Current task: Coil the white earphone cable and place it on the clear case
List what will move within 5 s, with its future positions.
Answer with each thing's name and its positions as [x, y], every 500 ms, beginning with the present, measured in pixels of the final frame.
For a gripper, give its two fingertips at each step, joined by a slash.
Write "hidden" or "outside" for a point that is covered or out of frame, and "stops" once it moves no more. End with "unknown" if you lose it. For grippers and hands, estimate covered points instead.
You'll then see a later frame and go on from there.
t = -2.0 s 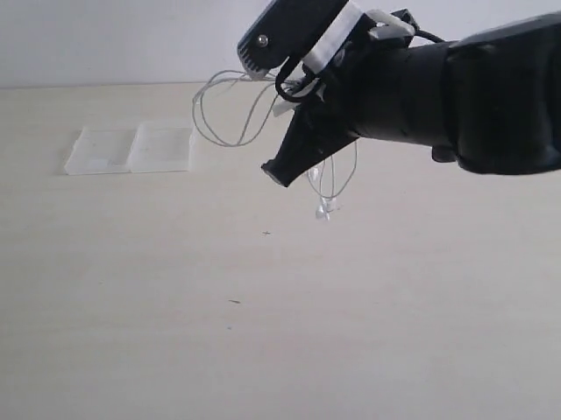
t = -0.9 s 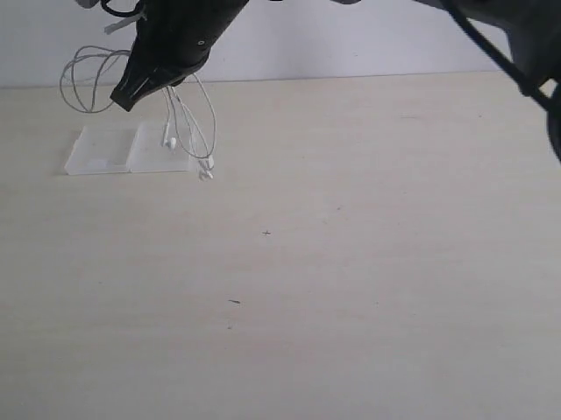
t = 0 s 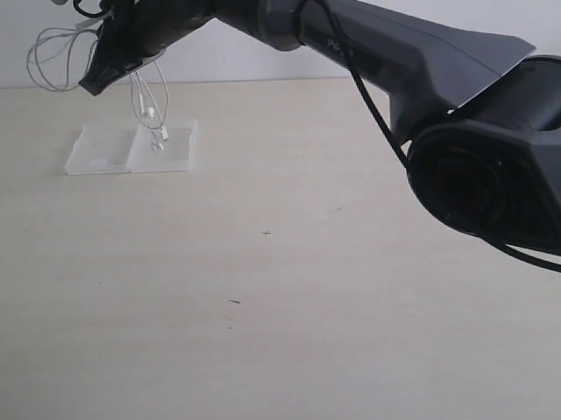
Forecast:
white earphone cable: [100, 78] [92, 63] [107, 90] [117, 103] [125, 112] [137, 133] [139, 137] [140, 136] [141, 130] [146, 124] [147, 131]
clear plastic case: [132, 149] [132, 149] [132, 149] [132, 149] [132, 149] [133, 148] [141, 146] [146, 144] stops
robot's right gripper: [109, 51]/[111, 49] [110, 41]/[112, 39] [126, 69]/[129, 67] [132, 91]/[134, 89] [138, 85]/[140, 83] [154, 121]/[156, 119] [154, 137]/[156, 136] [149, 129]/[160, 121] [144, 105]/[159, 99] [142, 107]/[157, 102] [132, 118]/[165, 107]

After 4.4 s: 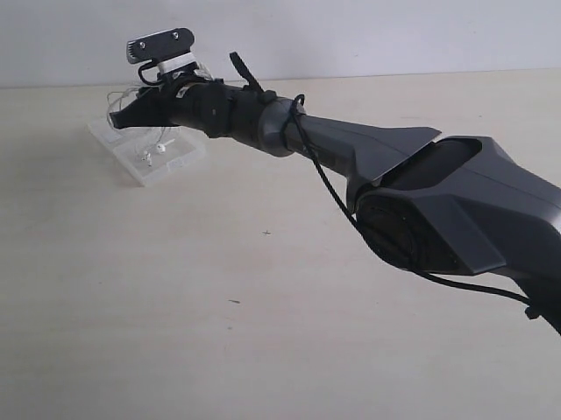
white earphone cable: [146, 123] [147, 129] [148, 135] stops
robot's right gripper: [142, 102]/[157, 97] [135, 118]/[162, 109] [127, 119]/[164, 107] [140, 130]/[182, 116] [133, 97]/[177, 84] [121, 62]/[121, 62] [104, 59]/[104, 59] [83, 26]/[83, 26] [114, 36]/[114, 36] [296, 83]/[296, 82] [481, 70]/[481, 69]

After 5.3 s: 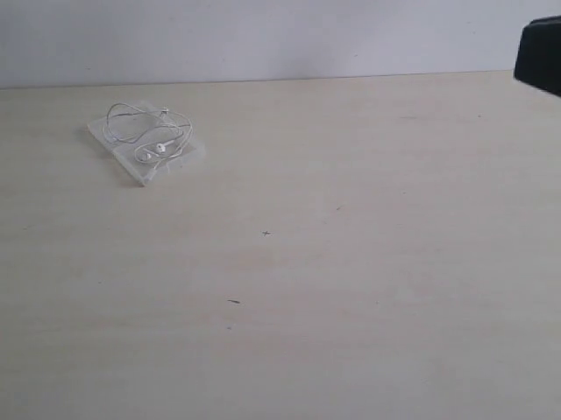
robot's right gripper: [513, 41]/[513, 41] outside outside outside outside stops

